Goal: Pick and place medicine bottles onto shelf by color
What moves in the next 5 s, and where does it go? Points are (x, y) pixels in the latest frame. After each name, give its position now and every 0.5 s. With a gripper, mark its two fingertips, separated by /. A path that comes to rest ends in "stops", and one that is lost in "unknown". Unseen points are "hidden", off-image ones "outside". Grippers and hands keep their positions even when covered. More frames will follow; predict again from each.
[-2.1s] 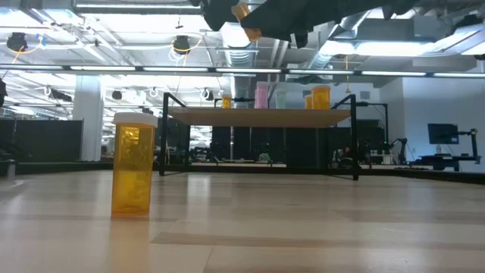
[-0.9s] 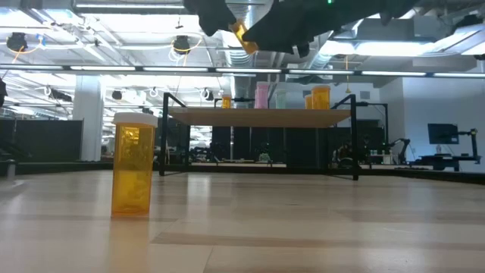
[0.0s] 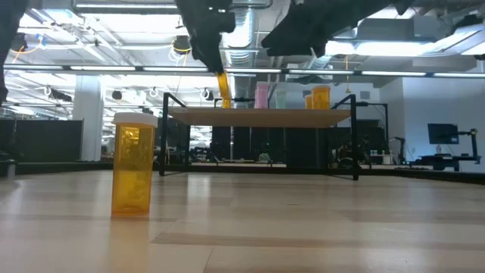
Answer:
small amber pill bottle: (223, 83) (223, 93) (224, 95) (225, 98) stops
robot's left gripper: (218, 75)/(219, 73) (218, 83)/(219, 81) (220, 85)/(221, 83) (220, 89)/(221, 87) (221, 95)/(222, 94) (221, 92)/(222, 90) (219, 91)/(220, 89) (218, 92)/(219, 89) (206, 78)/(207, 75) (200, 42)/(194, 31) (171, 44)/(142, 18)
robot's right gripper: (262, 45)/(268, 54) (262, 47)/(269, 56) (262, 47)/(269, 56) (262, 47)/(269, 56) (263, 48)/(269, 57) (263, 48)/(269, 57) (263, 48)/(269, 57) (263, 48)/(269, 57) (264, 50)/(270, 59) (275, 33)/(281, 44) (295, 4)/(301, 18)

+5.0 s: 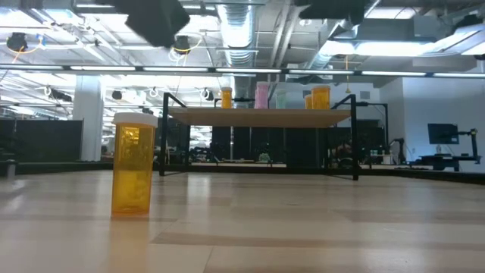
amber pill bottle with white cap: (133, 164) (133, 164) (133, 164) (133, 164) (133, 164) (133, 164) (145, 150) (185, 95) (212, 64) (230, 73) (226, 87)
robot's left gripper: (171, 44)/(142, 18) (169, 95)/(126, 66) (160, 111)/(104, 90) (171, 123)/(126, 109) (161, 136)/(118, 126) (151, 138)/(125, 131) (155, 130)/(136, 124) (195, 76)/(190, 70) (211, 51)/(209, 45) (230, 70)/(230, 66) (225, 83)/(226, 80)
robot's right gripper: (295, 4)/(301, 18) outside/(306, 8) outside/(305, 8) outside/(306, 9) outside/(306, 9) outside/(305, 9) outside/(306, 9) outside/(306, 9) (298, 2)/(304, 15) (299, 6)/(305, 19) (299, 12)/(305, 23)

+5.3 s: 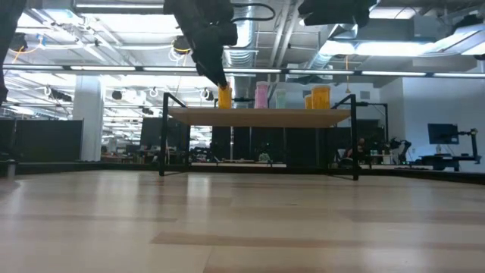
robot's left gripper: (223, 89)/(223, 86) (223, 89)/(224, 86) (221, 87)/(222, 82) (208, 57)/(207, 52) outside outside (124, 24)/(124, 23) (118, 43)/(118, 43) (102, 47)/(102, 47) (117, 56)/(117, 56) (112, 40)/(112, 40)
robot's right gripper: (299, 13)/(305, 24) (299, 13)/(305, 24) (299, 12)/(305, 24) (296, 2)/(302, 12) outside outside (389, 14)/(389, 14) (382, 55)/(382, 55) (384, 65)/(383, 66) stops

